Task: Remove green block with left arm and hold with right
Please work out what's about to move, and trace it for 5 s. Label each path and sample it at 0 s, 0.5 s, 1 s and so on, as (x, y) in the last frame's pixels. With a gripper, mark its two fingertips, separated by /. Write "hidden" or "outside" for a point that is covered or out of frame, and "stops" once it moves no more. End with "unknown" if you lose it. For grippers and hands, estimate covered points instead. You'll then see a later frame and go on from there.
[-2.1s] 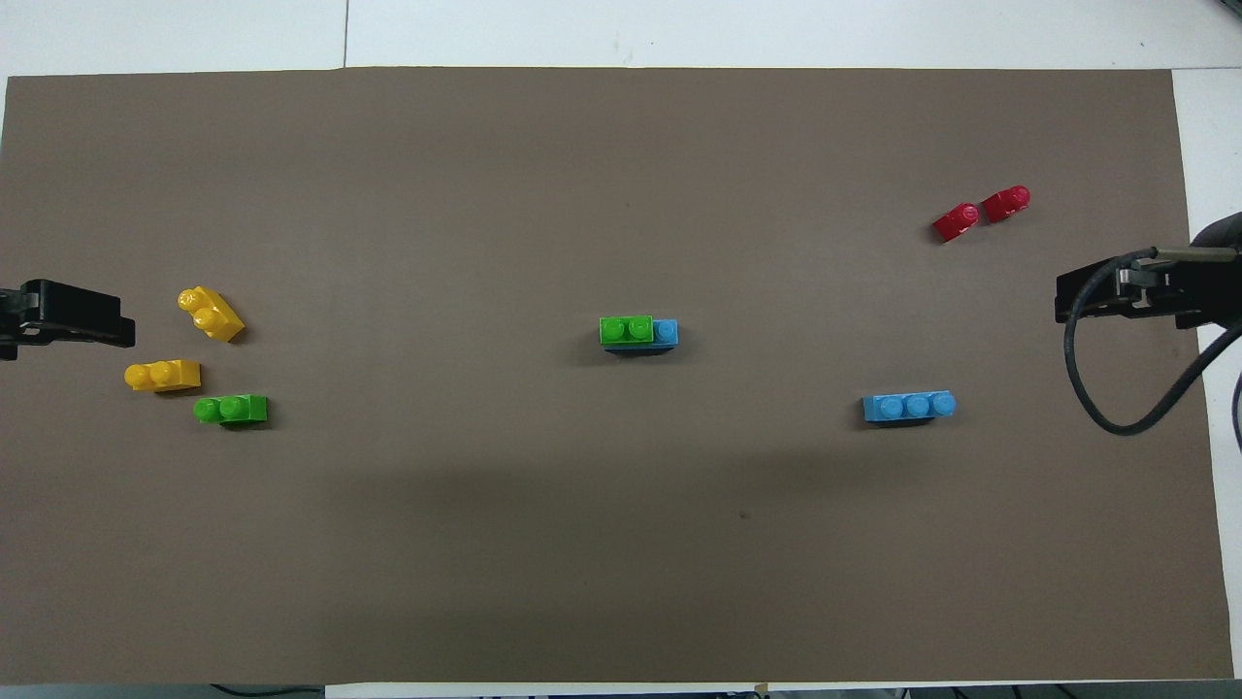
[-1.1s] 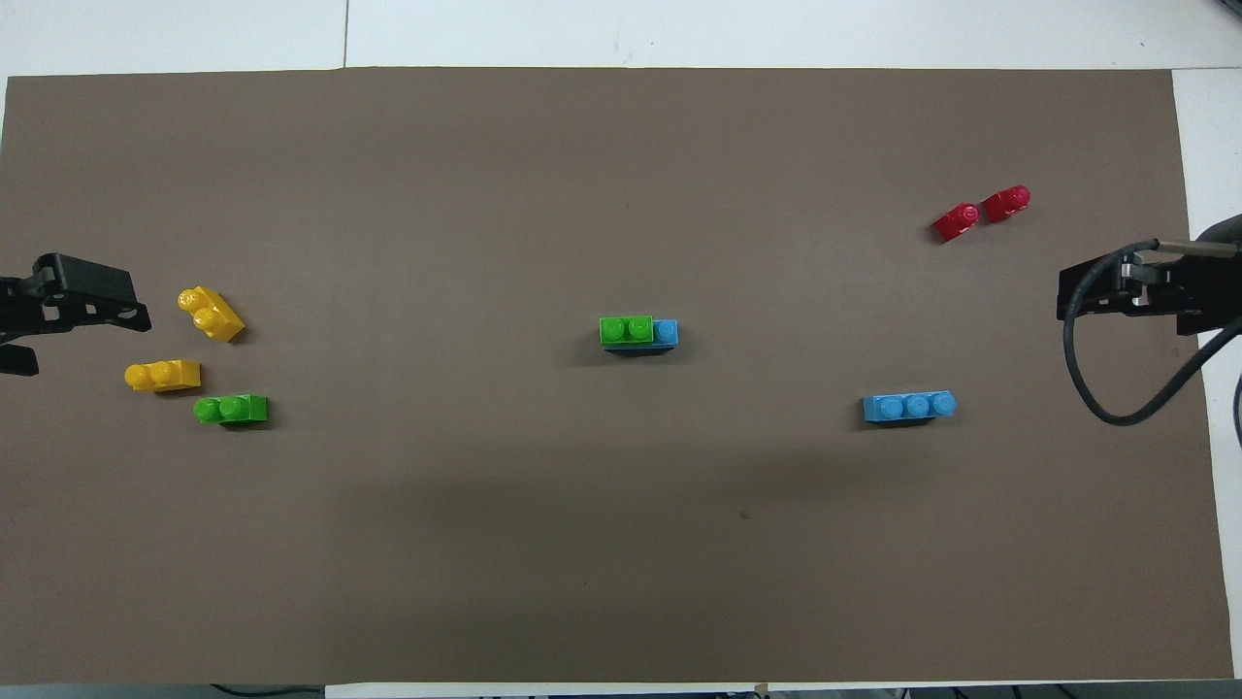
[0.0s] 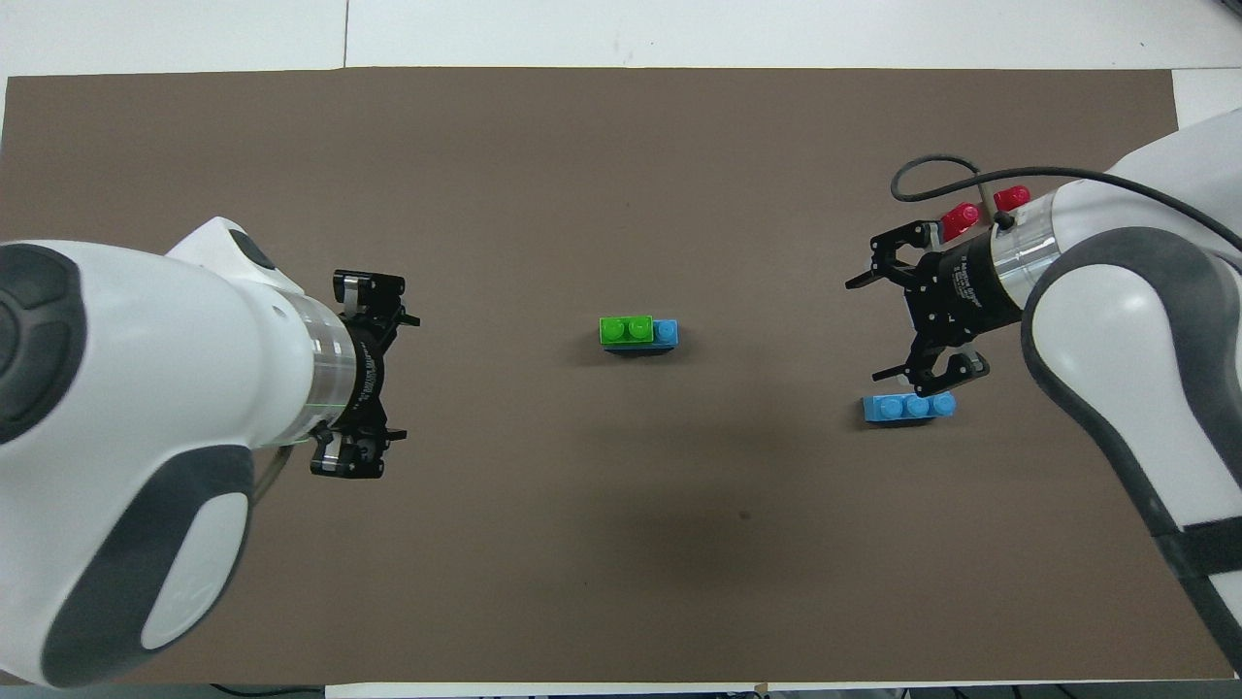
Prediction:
robot's left gripper: (403, 322)/(390, 424) (502, 334)/(505, 427) (566, 325)/(578, 408) (591, 316)/(605, 394) (605, 308)/(619, 381) stops
robot's right gripper: (881, 372)/(854, 289) (787, 361)/(780, 283) (741, 358)/(741, 285) (709, 367)/(710, 296) (682, 364)/(687, 297) (662, 365)/(669, 299) (651, 365)/(658, 302) (645, 355)/(650, 307) (648, 357)/(653, 301) stops

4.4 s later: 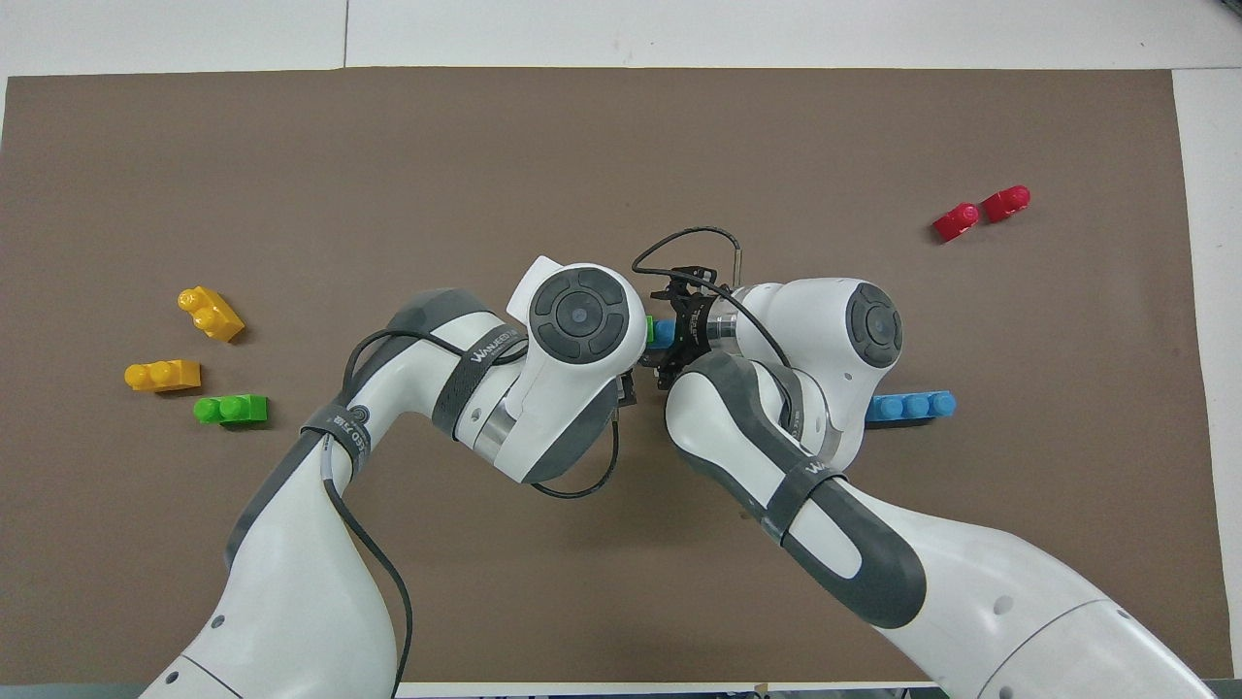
green toy brick: (629, 330) (629, 329) (630, 327) (631, 326) (631, 325) (625, 321) (605, 312) (526, 309) (387, 292) (313, 308) (299, 322)
blue toy brick: (640, 334) (641, 332) (642, 331) (642, 330) (642, 329) (641, 325) (639, 318) (650, 313) (779, 285) (832, 290) (863, 297)
robot's left gripper: (605, 305)/(621, 374) (605, 304)/(622, 372) (605, 303)/(622, 372) (606, 299)/(624, 367) (609, 304)/(625, 359) (609, 306)/(616, 335) (584, 302)/(590, 331) (500, 295)/(504, 325) (365, 274)/(363, 302) (281, 288)/(274, 315) (292, 305)/(281, 329)
robot's right gripper: (650, 360)/(657, 298) (653, 362)/(660, 302) (655, 343)/(658, 316) (655, 342)/(658, 317) (655, 342)/(658, 317) (656, 341)/(659, 317) (653, 333)/(656, 308) (666, 329)/(668, 304) (792, 299)/(790, 274) (849, 305)/(845, 280) (876, 308)/(872, 284)

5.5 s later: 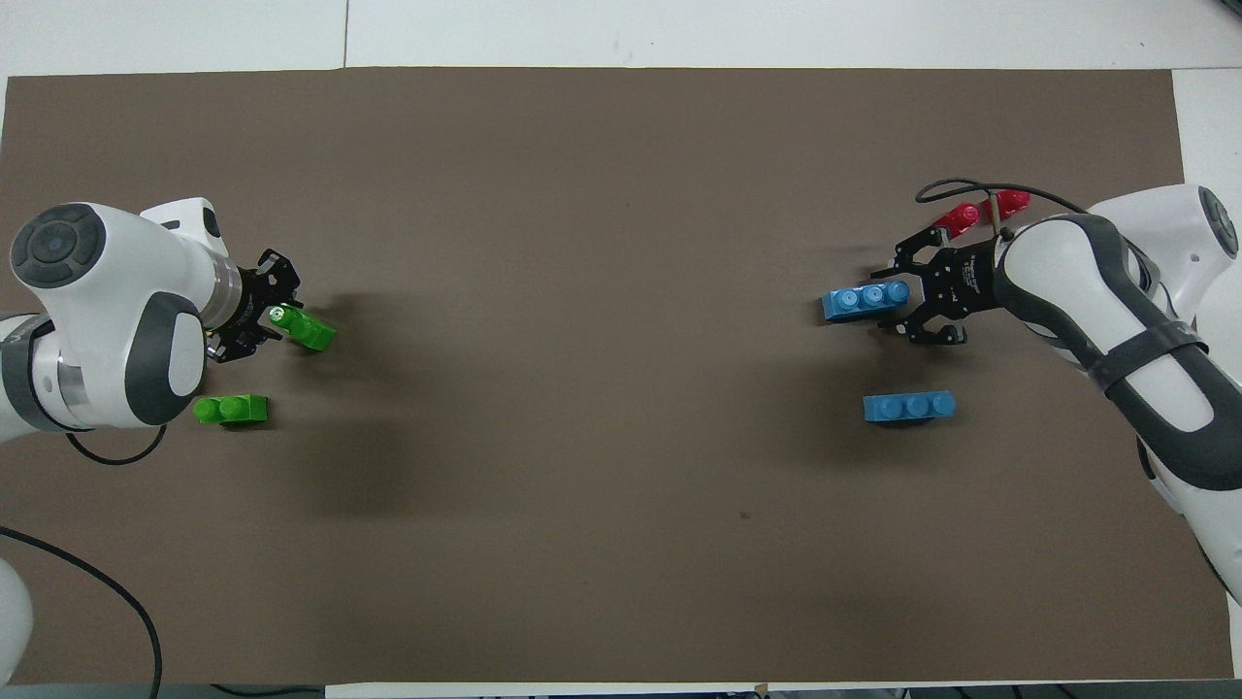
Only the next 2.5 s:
robot's left gripper: (292, 302)/(274, 330) (290, 268)/(245, 323) (245, 250)/(175, 295) (178, 286)/(82, 316) (154, 311)/(48, 329) (124, 330)/(9, 347)
robot's right gripper: (881, 321)/(874, 278) (911, 324)/(899, 246) (1010, 322)/(965, 236) (1165, 303)/(1064, 276) (1202, 297)/(1092, 289) (1212, 315)/(1101, 306)

